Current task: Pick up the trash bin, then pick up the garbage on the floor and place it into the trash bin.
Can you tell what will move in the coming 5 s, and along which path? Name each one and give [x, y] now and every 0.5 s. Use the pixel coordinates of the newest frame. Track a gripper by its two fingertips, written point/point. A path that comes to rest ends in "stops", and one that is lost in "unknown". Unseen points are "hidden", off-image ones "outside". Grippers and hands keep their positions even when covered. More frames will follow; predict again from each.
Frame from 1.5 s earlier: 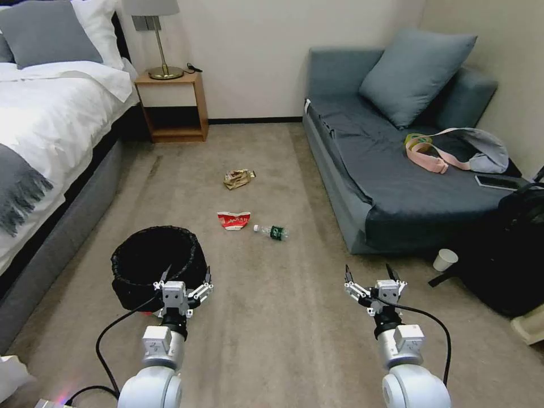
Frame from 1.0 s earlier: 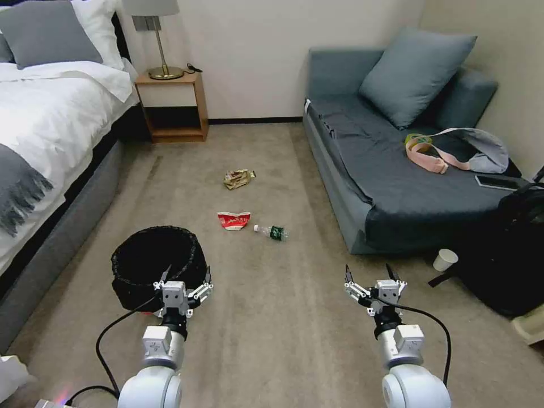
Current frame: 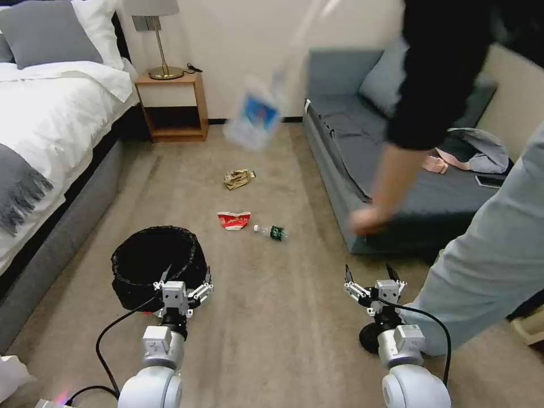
robot's left gripper: [171, 269]/[210, 271] [171, 269]/[210, 271] [133, 261]/[174, 255] [102, 250]/[146, 238] [107, 256]/[148, 245] [86, 253]/[128, 241] [67, 248]/[108, 237] [82, 262]/[119, 251] [98, 265]/[131, 254] [119, 267]/[135, 261] [125, 267]/[128, 266]
robot's right gripper: [387, 267]/[348, 268] [387, 267]/[348, 268] [385, 275]/[347, 274] [369, 292]/[332, 289] [369, 293]/[332, 289] [370, 297]/[332, 294] [365, 301]/[327, 299] [357, 301]/[321, 299] [350, 300]/[315, 297] [343, 300]/[308, 297] [343, 301]/[308, 299]

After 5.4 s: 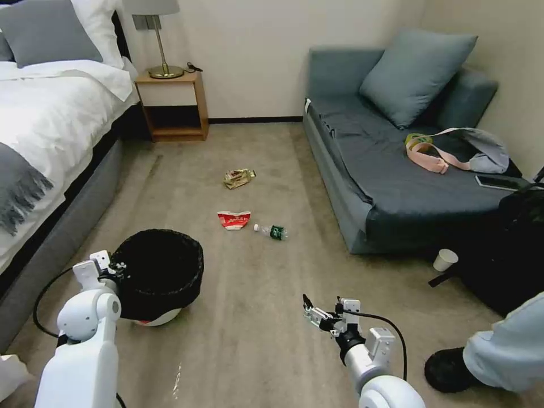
trash bin with black liner: [156, 276] [133, 276] [110, 291] [115, 286] [115, 285] [115, 285] [116, 284] [116, 284] [119, 284] [122, 284] [125, 281]
clear bottle with green label: [272, 232] [272, 232] [272, 232] [272, 233] [272, 239] [272, 250] [272, 262] [272, 275] [272, 293] [272, 312] [273, 337]
red and white wrapper: [234, 220] [234, 220] [234, 220] [234, 221] [233, 227] [231, 237] [229, 248] [228, 259] [225, 277] [222, 294] [218, 316]
crumpled brown paper bag: [237, 182] [237, 182] [237, 182] [237, 183] [237, 187] [235, 193] [234, 200] [232, 207] [230, 219] [228, 230] [227, 243]
robot's left gripper: [118, 263]/[119, 263] [87, 265]/[88, 265] [59, 280]/[61, 279] [64, 275]/[66, 274] [67, 273]/[69, 273] [67, 273]/[69, 272] [67, 271]/[69, 271] [69, 272]/[71, 272] [69, 277]/[71, 276] [77, 273]/[79, 272] [81, 270]/[83, 269]
robot's right gripper: [339, 300]/[305, 297] [342, 294]/[308, 292] [336, 290]/[303, 289] [336, 290]/[303, 288] [334, 291]/[302, 290] [333, 294]/[300, 293] [333, 296]/[300, 295] [330, 299]/[296, 300] [326, 301]/[292, 303] [323, 303]/[289, 308] [316, 305]/[284, 310]

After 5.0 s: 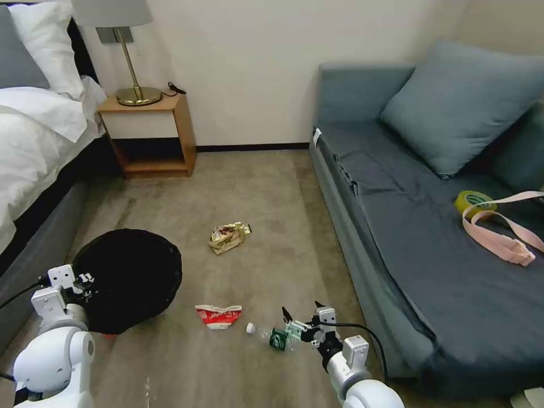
trash bin with black liner: [125, 281] [126, 284] [129, 286] [138, 282] [144, 278] [141, 280] [142, 281] [143, 282] [146, 281] [149, 280] [153, 280]
clear bottle with green label: [273, 337] [273, 368] [273, 368] [273, 368] [273, 368] [273, 368] [272, 366] [272, 356] [242, 291] [215, 254] [195, 257]
red and white wrapper: [218, 316] [214, 345] stops
crumpled brown paper bag: [227, 243] [224, 258] stops
robot's left gripper: [81, 270]/[83, 269] [81, 273]/[83, 273] [85, 274]/[87, 273] [98, 266]/[99, 266] [101, 266]/[103, 265] [100, 268]/[101, 268] [100, 269]/[102, 269] [101, 269]/[103, 269] [101, 269]/[103, 269] [112, 264]/[113, 264] [119, 267]/[120, 267]
robot's right gripper: [316, 305]/[284, 310] [301, 305]/[270, 316] [288, 298]/[265, 321] [285, 319]/[272, 350] [282, 335]/[275, 369] [279, 349]/[274, 384] [278, 360]/[275, 380] [277, 359]/[276, 365] [264, 290]/[262, 295] [209, 248]/[206, 253] [172, 263]/[169, 268]

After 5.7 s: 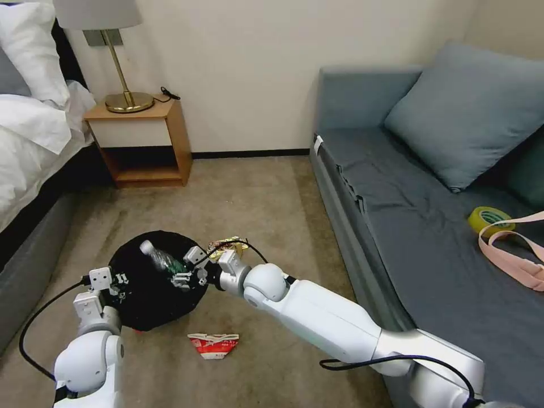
clear bottle with green label: [166, 261] [158, 293] [155, 304] [156, 304] [157, 305] [158, 306] stops
red and white wrapper: [214, 345] [214, 345] [214, 345] [214, 345] [214, 345] [214, 345] [212, 345] [216, 342] [251, 291] [208, 224] [164, 237]
robot's right gripper: [179, 256]/[163, 276] [198, 265]/[177, 294] [243, 284]/[228, 313] [225, 312]/[211, 345] [220, 323]/[206, 354] [229, 327]/[217, 355] [223, 336]/[218, 348] [226, 340]/[226, 340] [259, 283]/[259, 283] [224, 217]/[224, 217] [172, 241]/[171, 241]

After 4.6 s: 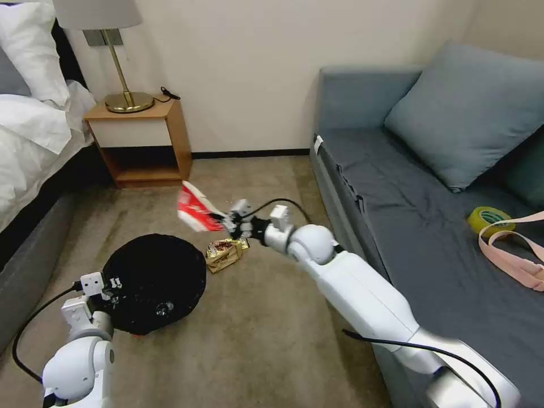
trash bin with black liner: [153, 284] [156, 283] [156, 283] [153, 284] [147, 286] [135, 291] [133, 292] [130, 291] [128, 290] stops
clear bottle with green label: [160, 307] [162, 305] [162, 304] [158, 304] [151, 306] [140, 310] [138, 312] [135, 310] [133, 309] stops
red and white wrapper: [200, 211] [156, 243] [169, 281] [176, 293] [171, 295] [160, 298] [158, 300] [155, 298] [154, 296] stops
crumpled brown paper bag: [224, 258] [224, 258] [224, 258] [224, 258] [224, 258] [224, 258] [223, 264] [219, 290] [214, 323] [209, 355] [209, 355]
robot's left gripper: [113, 272]/[114, 272] [116, 271]/[118, 271] [116, 272]/[118, 272] [115, 273]/[116, 273] [106, 275]/[108, 275] [93, 281]/[95, 280] [90, 282]/[92, 282] [88, 282]/[89, 281] stops
robot's right gripper: [212, 216]/[212, 216] [167, 250]/[167, 250] [168, 266]/[162, 273] [192, 250]/[172, 268] [260, 235]/[235, 248] [278, 251]/[254, 262] [275, 255]/[250, 266] [274, 257]/[249, 267] [271, 258]/[247, 271] [251, 275]/[229, 294] [213, 315]/[199, 347]

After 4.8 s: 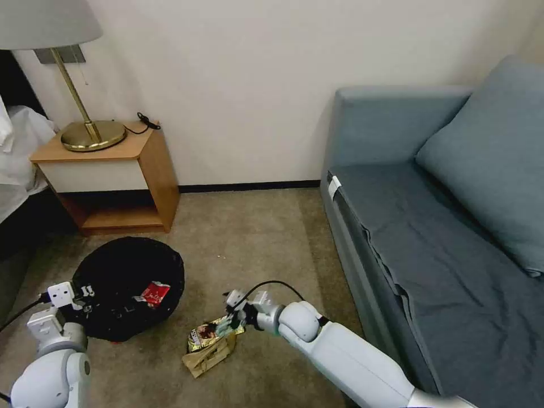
trash bin with black liner: [126, 289] [126, 287] [130, 287] [132, 289] [130, 291] [125, 292] [123, 293] [131, 290] [138, 289] [135, 290] [110, 292]
clear bottle with green label: [131, 308] [131, 305] [135, 305] [137, 307] [135, 308] [129, 310] [128, 311] [135, 307] [141, 306] [138, 307] [116, 310]
red and white wrapper: [152, 294] [153, 292] [157, 292] [159, 294] [157, 296] [152, 298] [151, 297] [158, 296] [165, 295] [162, 295] [140, 293]
crumpled brown paper bag: [209, 355] [209, 355] [209, 355] [209, 355] [210, 351] [207, 346] [188, 303] [163, 258] [141, 273] [150, 295] [131, 298]
robot's left gripper: [84, 280]/[86, 280] [84, 279]/[85, 278] [88, 279]/[90, 279] [90, 280]/[92, 280] [88, 283]/[89, 282] [82, 284]/[84, 284] [77, 285]/[78, 284] [91, 279]/[92, 279] [95, 278]/[97, 278] [93, 280]/[95, 280] [65, 285]/[67, 284]
robot's right gripper: [223, 298]/[205, 327] [211, 331]/[202, 366] [216, 336]/[209, 370] [217, 339]/[212, 360] [216, 350]/[215, 353] [210, 343]/[210, 343] [203, 299]/[203, 299] [169, 254]/[169, 254] [149, 270]/[147, 272] [161, 262]/[147, 280] [211, 262]/[194, 291]

